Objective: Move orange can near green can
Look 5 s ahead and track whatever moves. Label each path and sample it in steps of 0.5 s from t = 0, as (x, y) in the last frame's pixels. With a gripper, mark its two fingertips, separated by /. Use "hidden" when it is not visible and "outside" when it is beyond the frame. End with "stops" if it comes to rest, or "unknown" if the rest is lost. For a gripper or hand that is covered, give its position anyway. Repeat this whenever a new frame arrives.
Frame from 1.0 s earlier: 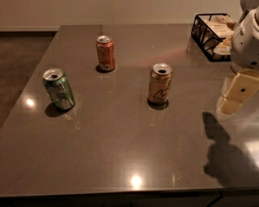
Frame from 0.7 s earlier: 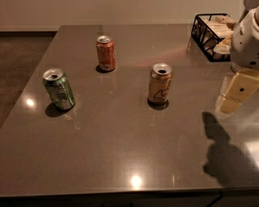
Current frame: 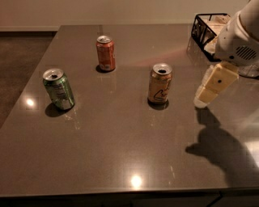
orange can: (160, 84) (160, 84) (160, 84) (159, 85) (159, 86) (151, 81) (132, 74) (112, 78) (98, 84) (93, 87) (88, 90)
robot gripper: (199, 105)/(200, 89) (180, 102)/(183, 87) (169, 98)/(171, 83) (160, 93)/(163, 79) (152, 88)/(154, 74) (144, 82)/(146, 69) (125, 76)/(127, 63) (105, 79)/(107, 66) (91, 87)/(94, 74) (86, 90)/(88, 77) (80, 93)/(83, 80)

